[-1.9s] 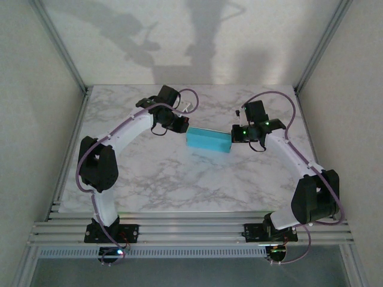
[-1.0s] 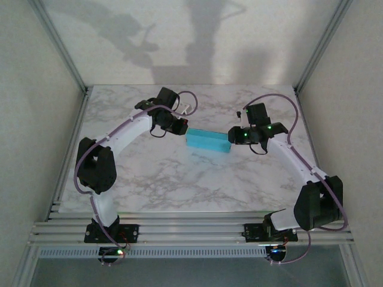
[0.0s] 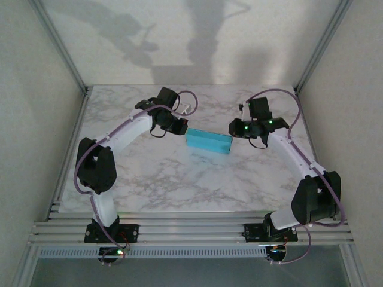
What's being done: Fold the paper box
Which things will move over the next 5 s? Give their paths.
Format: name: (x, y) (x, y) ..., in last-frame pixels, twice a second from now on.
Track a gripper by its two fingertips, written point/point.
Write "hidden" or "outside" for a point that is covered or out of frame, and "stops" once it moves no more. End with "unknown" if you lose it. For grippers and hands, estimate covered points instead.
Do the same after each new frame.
turquoise paper box: (209, 141) (209, 141) (209, 142) (207, 150) (206, 153) stops
robot's left gripper: (185, 131)/(186, 131) (186, 131)/(187, 131) (186, 132)/(188, 132) (186, 132)/(190, 133) (182, 149)/(189, 150) (190, 156)/(197, 156) (192, 160)/(200, 160) (195, 163)/(202, 163) (197, 163)/(204, 163) (198, 164)/(204, 164) (198, 161)/(206, 161)
robot's right gripper: (231, 130)/(233, 130) (230, 136)/(234, 136) (230, 139)/(235, 140) (228, 140)/(234, 141) (214, 146)/(230, 146) (214, 142)/(229, 144) (212, 144)/(226, 147) (210, 145)/(224, 147) (210, 146)/(224, 148) (210, 146)/(224, 148) (213, 145)/(228, 148)

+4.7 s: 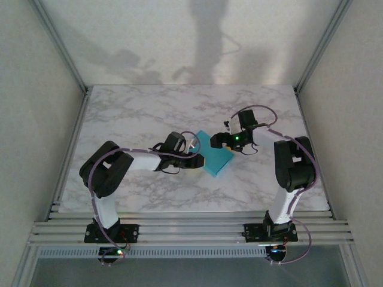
turquoise paper box: (209, 153) (209, 153) (209, 153) (210, 153) (210, 153) (210, 152) (212, 150) (213, 145) (212, 143) stops
robot's left gripper: (198, 163)/(205, 163) (195, 160)/(205, 160) (178, 140)/(194, 140) (182, 140)/(196, 141) (188, 145)/(201, 147) (187, 148)/(200, 149) (187, 143)/(200, 144) (188, 141)/(200, 141) (189, 135)/(202, 134) stops
robot's right gripper: (210, 146)/(224, 148) (216, 142)/(232, 145) (219, 148)/(236, 153) (212, 163)/(228, 169) (206, 164)/(222, 171) (207, 163)/(223, 171) (214, 153)/(229, 161) (219, 141)/(234, 150) (220, 137)/(235, 146) stops

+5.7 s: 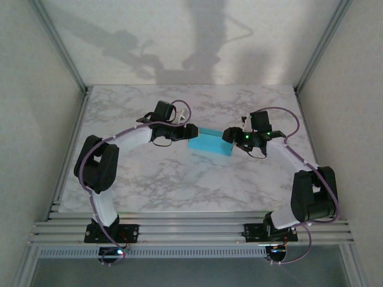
robot's left gripper: (189, 137)/(198, 135) (183, 133)/(196, 131) (181, 131)/(193, 129) (181, 128)/(191, 125) (183, 125)/(190, 124) (184, 126)/(191, 124) (184, 126)/(191, 124) (184, 126)/(191, 125) (185, 125)/(191, 124) (185, 129)/(191, 128) (185, 130)/(190, 129)
robot's right gripper: (223, 138)/(233, 143) (223, 138)/(235, 143) (227, 142)/(240, 142) (225, 151)/(233, 149) (225, 150)/(230, 148) (233, 135)/(233, 135) stops

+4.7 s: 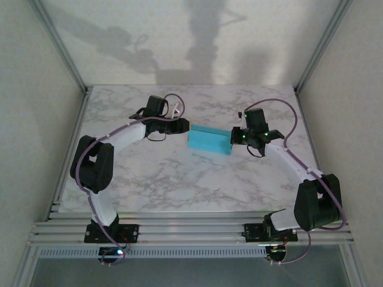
turquoise paper box: (210, 139) (210, 139) (211, 140) (211, 140) (211, 140) (211, 140) (210, 148) (210, 157) stops
robot's left gripper: (185, 129)/(191, 128) (185, 131)/(190, 130) (184, 131)/(190, 129) (185, 126)/(191, 124) (186, 126)/(191, 125) (188, 129)/(191, 128) (187, 134)/(190, 133) (183, 144)/(192, 141) (180, 147)/(193, 145) (157, 128)/(175, 128) (115, 131)/(136, 127)
robot's right gripper: (234, 135)/(234, 135) (233, 135)/(233, 135) (231, 135)/(233, 136) (231, 132)/(244, 135) (229, 134)/(238, 138) (230, 135)/(235, 137) (230, 139)/(235, 140) (229, 146)/(241, 151) (226, 154)/(241, 161) (238, 149)/(256, 154) (250, 142)/(271, 147)

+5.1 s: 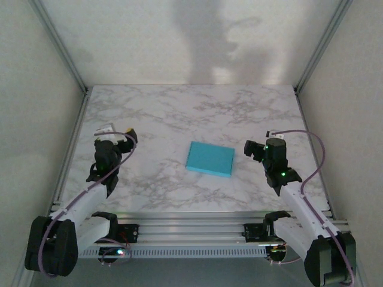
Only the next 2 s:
robot's left gripper: (108, 134)/(129, 129) (99, 140)/(120, 134) (100, 143)/(120, 137) (102, 138)/(123, 134) (102, 138)/(123, 134)
robot's right gripper: (251, 142)/(272, 147) (252, 142)/(274, 146) (250, 141)/(272, 144) (253, 137)/(274, 140) (251, 140)/(271, 142)

